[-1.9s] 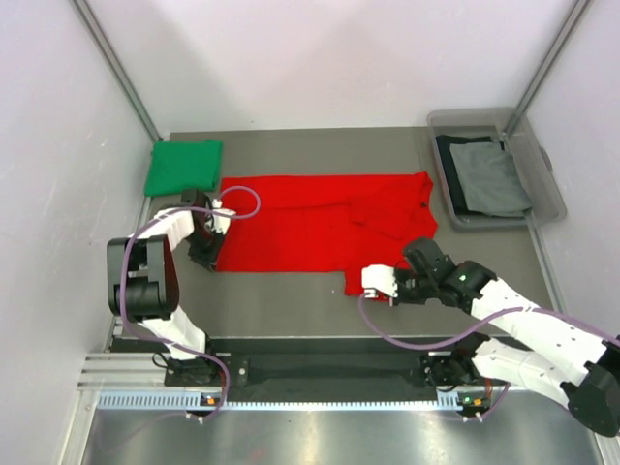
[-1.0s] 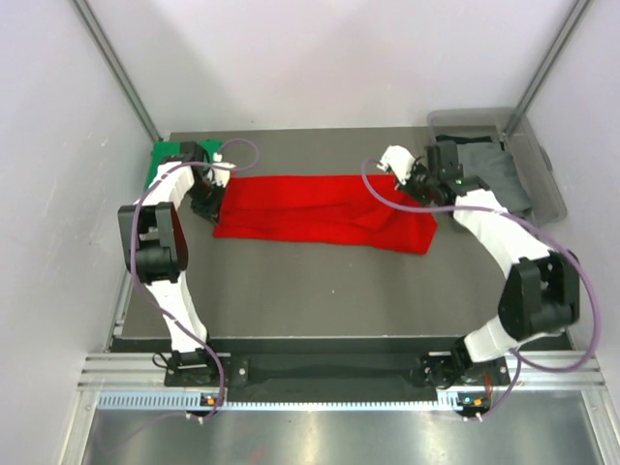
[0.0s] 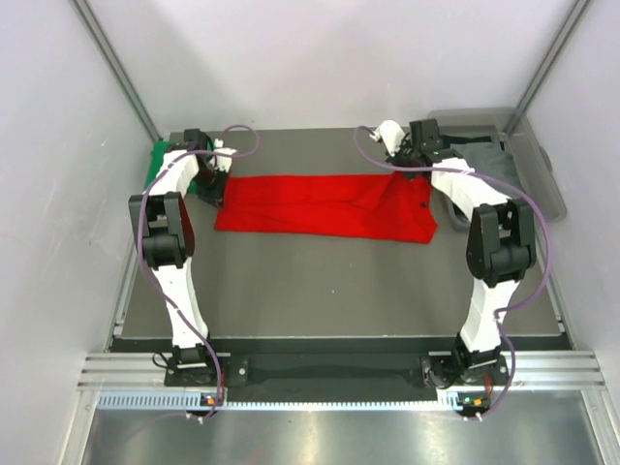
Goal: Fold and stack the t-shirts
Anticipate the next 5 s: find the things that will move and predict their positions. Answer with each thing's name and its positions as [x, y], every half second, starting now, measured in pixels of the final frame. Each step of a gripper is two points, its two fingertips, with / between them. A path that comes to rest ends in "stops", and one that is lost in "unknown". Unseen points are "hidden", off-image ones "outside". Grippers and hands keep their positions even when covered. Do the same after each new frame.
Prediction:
robot's left gripper: [222, 208]/[222, 208] [215, 205]/[231, 210] [229, 217]/[240, 221] [230, 218]/[239, 221] [226, 229]/[236, 234] [222, 232]/[234, 237] [222, 236]/[234, 241] [223, 237]/[234, 241] [222, 238]/[234, 242] [214, 220]/[231, 229] [226, 232]/[236, 243]
robot's right gripper: [403, 168]/[403, 168] [402, 177]/[411, 170] [387, 203]/[391, 198] [376, 209]/[379, 204] [366, 158]/[373, 151] [361, 201]/[371, 189] [355, 197]/[365, 186] [356, 192]/[358, 190] [341, 185]/[344, 182] [352, 200]/[361, 188] [363, 217]/[371, 204]

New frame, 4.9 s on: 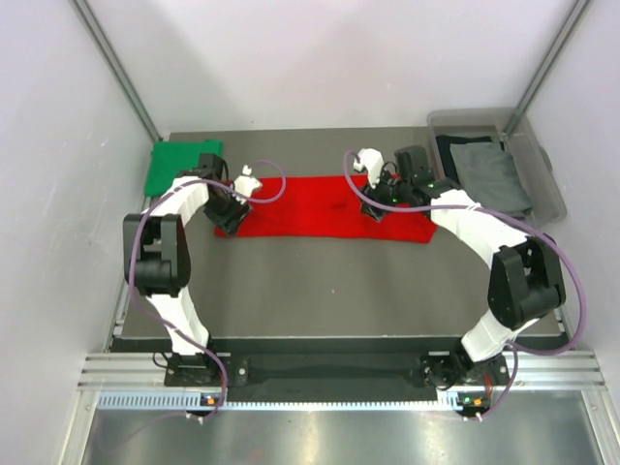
red t-shirt: [327, 206] [327, 206] [327, 207] [322, 225] [318, 237] [317, 240] [321, 236] [330, 238] stops
robot's left gripper: [224, 224]/[235, 234] [226, 232]/[235, 244] [223, 231]/[223, 231] [231, 278]/[231, 278] [234, 314]/[234, 314] [238, 317]/[238, 317] [259, 320]/[259, 320] [313, 325]/[313, 325] [350, 292]/[349, 301] [302, 219]/[308, 224] [316, 194]/[324, 194]
robot's right gripper: [361, 210]/[370, 197] [363, 218]/[371, 206] [364, 220]/[372, 207] [379, 218]/[389, 207] [396, 196]/[409, 187] [398, 191]/[398, 191] [388, 170]/[388, 170] [377, 152]/[377, 152] [371, 158]/[383, 150] [382, 163]/[394, 156] [388, 205]/[399, 198]

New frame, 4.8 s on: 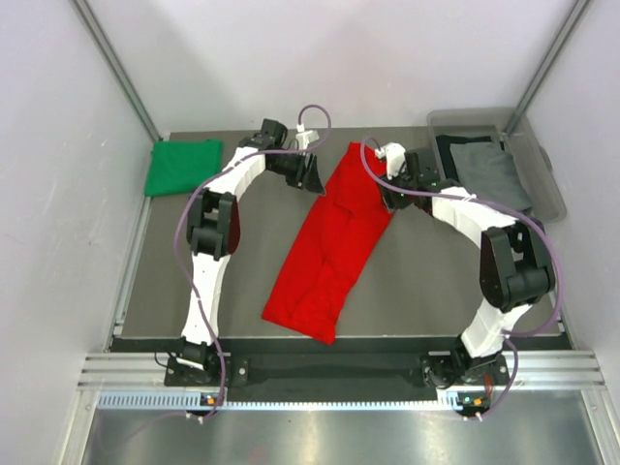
robot's left gripper: [317, 192]/[325, 193] [321, 187]/[328, 188] [332, 184]/[332, 184] [315, 180]/[315, 180] [296, 186]/[302, 187] [307, 172]/[314, 174] [311, 193]/[316, 194] [312, 184]/[318, 186] [328, 189]/[335, 192] [321, 201]/[329, 204] [318, 196]/[326, 198]
robot's right gripper: [384, 202]/[395, 195] [391, 209]/[402, 202] [398, 212]/[410, 206] [398, 216]/[409, 211] [393, 215]/[403, 209] [376, 190]/[385, 184] [343, 152]/[352, 148] [343, 153]/[358, 153] [362, 138]/[377, 142] [380, 144]/[388, 146] [375, 150]/[381, 152]

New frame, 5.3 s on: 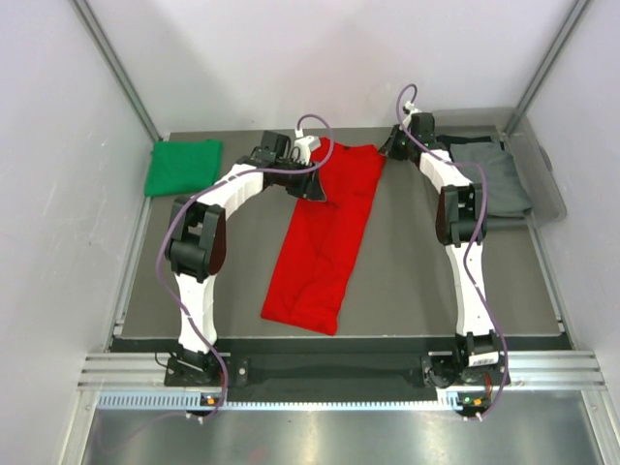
robot's left gripper: [317, 196]/[325, 199] [313, 198]/[321, 201] [305, 209]/[314, 213] [311, 204]/[317, 207] [290, 249]/[293, 251] [269, 262]/[271, 263] [265, 264]/[267, 265] [264, 265]/[266, 265] [263, 264]/[265, 265] [253, 256]/[264, 257] [251, 269]/[266, 260]
robot's right gripper: [377, 154]/[377, 154] [386, 152]/[386, 152] [390, 151]/[392, 151] [396, 150]/[406, 151] [349, 245]/[350, 241] [327, 310]/[326, 305] [314, 327]/[313, 323] [318, 324]/[317, 323] [316, 333]/[316, 333] [318, 329]/[315, 323] [345, 294]/[351, 288]

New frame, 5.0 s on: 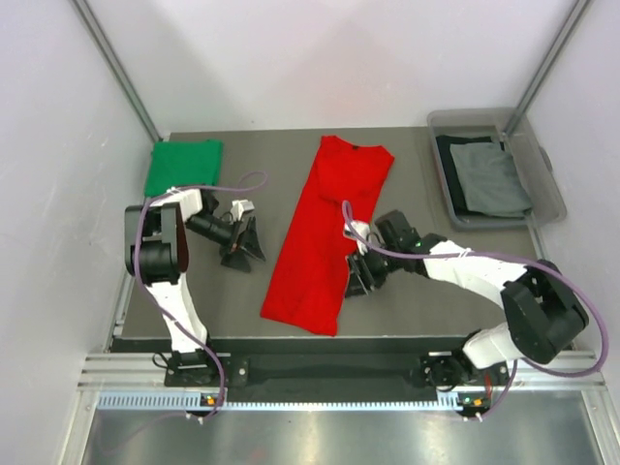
red t-shirt: [327, 233] [327, 233] [327, 233] [327, 233] [327, 233] [327, 233] [332, 216] [337, 207] [338, 199] stops
robot's left gripper: [251, 269]/[266, 260] [233, 268]/[260, 264] [246, 276]/[263, 270] [257, 298]/[273, 292] [261, 305]/[270, 303] [265, 305]/[265, 305] [271, 265]/[271, 265] [290, 222]/[290, 222] [296, 194]/[296, 194] [301, 190]/[301, 190] [302, 181]/[302, 181]
robot's right gripper: [345, 294]/[351, 288] [335, 293]/[343, 291] [339, 314]/[349, 315] [330, 327]/[337, 329] [328, 330]/[333, 330] [332, 329]/[332, 329] [335, 287]/[335, 287] [349, 259]/[349, 259] [354, 229]/[354, 229] [359, 223]/[359, 223] [361, 210]/[361, 210]

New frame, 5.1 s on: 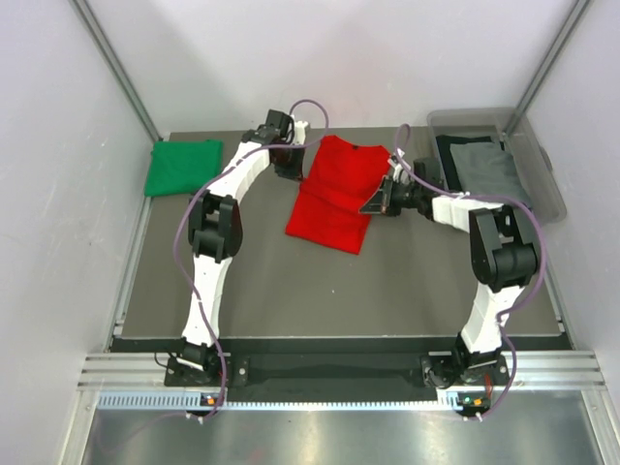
red t-shirt: [340, 194] [340, 193] [340, 193] [340, 193] [340, 193] [340, 193] [344, 194] [351, 201] stops
robot's left gripper: [301, 181]/[301, 181] [304, 181]/[304, 181] [277, 162]/[298, 168] [270, 217]/[292, 214] [282, 234]/[299, 228] [292, 234]/[301, 231] [297, 231]/[297, 231] [301, 203]/[301, 203] [313, 201]/[313, 201] [318, 190]/[318, 190] [319, 194]/[319, 194]
robot's right gripper: [361, 210]/[361, 210] [361, 208]/[361, 208] [376, 201]/[381, 205] [358, 236]/[364, 241] [355, 244]/[362, 249] [352, 246]/[356, 251] [357, 251]/[357, 251] [372, 241]/[372, 241] [380, 234]/[380, 234] [391, 218]/[391, 218] [395, 203]/[395, 203]

